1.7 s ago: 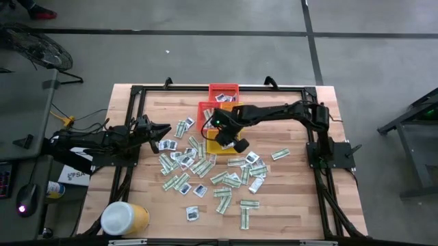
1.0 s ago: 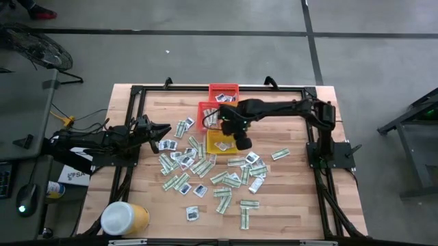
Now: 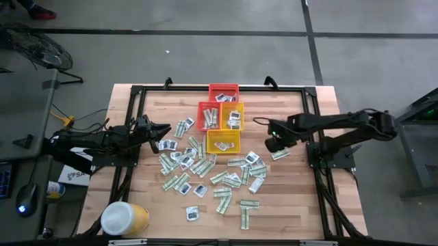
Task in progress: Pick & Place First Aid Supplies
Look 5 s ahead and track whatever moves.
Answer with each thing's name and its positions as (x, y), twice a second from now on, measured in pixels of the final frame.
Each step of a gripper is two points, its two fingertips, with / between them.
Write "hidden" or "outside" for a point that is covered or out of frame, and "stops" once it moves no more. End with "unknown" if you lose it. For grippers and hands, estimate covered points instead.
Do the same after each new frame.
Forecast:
green-printed wrapped bandage: (280, 154) (280, 154) (280, 154) (280, 154) hidden hidden hidden hidden (214, 113) (214, 116) (215, 117)
robot's right gripper: (279, 148)/(282, 147) (287, 152)/(291, 151) (286, 152)/(290, 151) (285, 154)/(287, 153) (283, 152)/(284, 152) (273, 143)/(273, 143) (253, 122)/(253, 122) (231, 110)/(231, 110) (216, 107)/(216, 107) (215, 111)/(214, 110) (221, 113)/(221, 109)

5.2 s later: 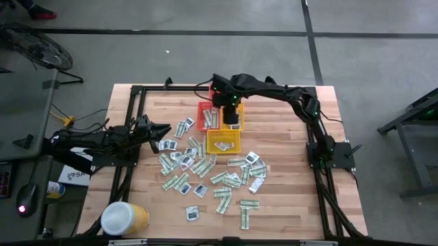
robot's right gripper: (226, 113)/(226, 109) (237, 115)/(238, 111) (243, 123)/(245, 119) (238, 141)/(240, 137) (262, 153)/(264, 149) (263, 160)/(266, 157) (259, 162)/(264, 157) (258, 162)/(262, 158) (259, 163)/(262, 160) (260, 162)/(260, 162) (260, 153)/(260, 153)

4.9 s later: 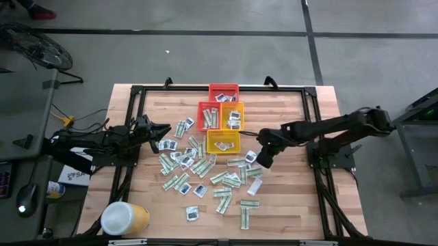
small ointment packet: hidden (249, 149) hidden hidden (231, 143) stops
robot's right gripper: (260, 155)/(260, 155) (248, 145)/(248, 145) (234, 139)/(234, 139) (233, 138)/(235, 137) (245, 148)/(246, 144) (254, 157)/(252, 153) (255, 162)/(252, 158) (253, 160)/(251, 156) (253, 157)/(253, 157) (254, 141)/(254, 141) (240, 123)/(240, 123)

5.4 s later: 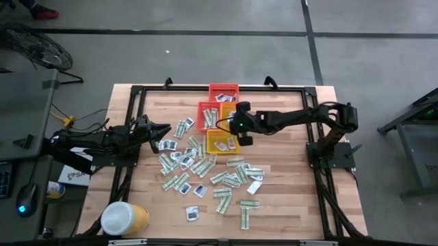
green-printed wrapped bandage: (236, 162) (236, 162) (236, 162) (236, 162) (236, 162) (236, 162) (236, 162) (237, 163) (237, 164) (231, 153) (225, 142)
robot's right gripper: (234, 123)/(234, 123) (232, 124)/(232, 122) (241, 128)/(242, 123) (248, 146)/(252, 142) (242, 158)/(246, 155) (240, 161)/(246, 157) (239, 162)/(243, 159) (241, 161)/(242, 160) (245, 160)/(245, 160) (247, 154)/(247, 154) (232, 140)/(232, 140)

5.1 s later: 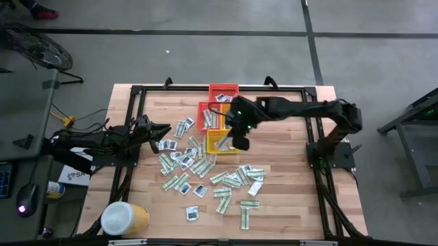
green-printed wrapped bandage: (224, 140) (211, 120) stops
robot's right gripper: (228, 136)/(228, 136) (216, 115)/(216, 115) (213, 111)/(213, 111) (212, 111)/(212, 110) (218, 114)/(220, 111) (241, 135)/(244, 131) (264, 160)/(268, 157) (266, 170)/(270, 168) (263, 176)/(269, 172) (263, 175)/(266, 173) (263, 175)/(265, 174)

